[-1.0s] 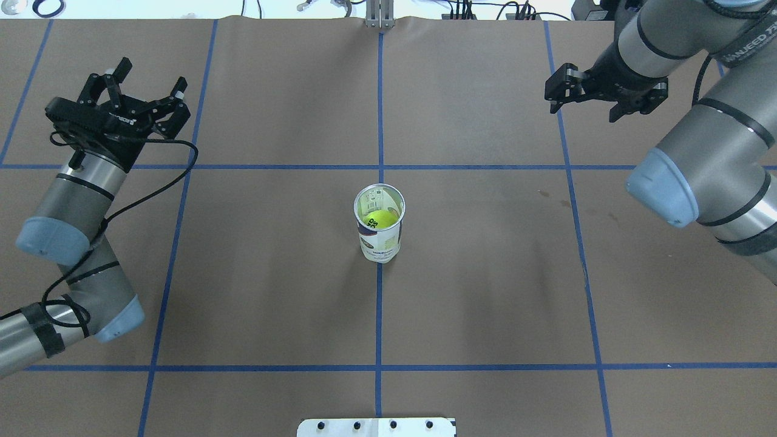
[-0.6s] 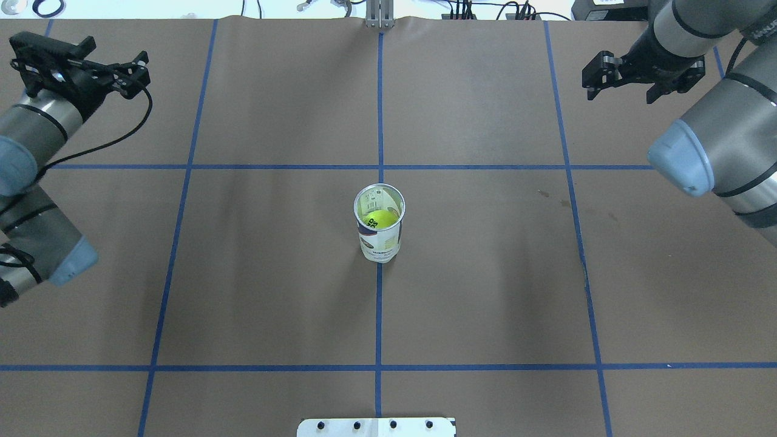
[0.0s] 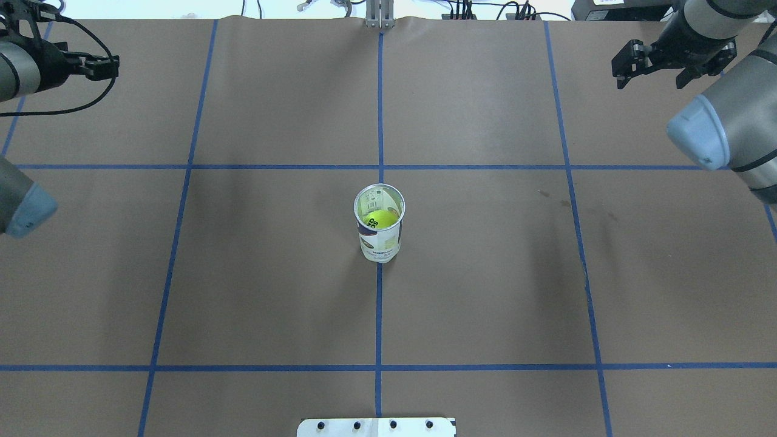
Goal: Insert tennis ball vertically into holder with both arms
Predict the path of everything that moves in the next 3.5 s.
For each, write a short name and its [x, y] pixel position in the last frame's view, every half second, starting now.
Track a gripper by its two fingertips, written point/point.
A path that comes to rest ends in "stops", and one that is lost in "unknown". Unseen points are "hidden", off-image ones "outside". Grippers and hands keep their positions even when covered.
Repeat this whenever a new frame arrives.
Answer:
robot's left gripper: [51, 66]/[98, 76] outside/[44, 127] outside outside outside outside outside outside
robot's right gripper: [638, 84]/[692, 81] [706, 104]/[754, 101] [763, 120]/outside [773, 129]/outside outside stops

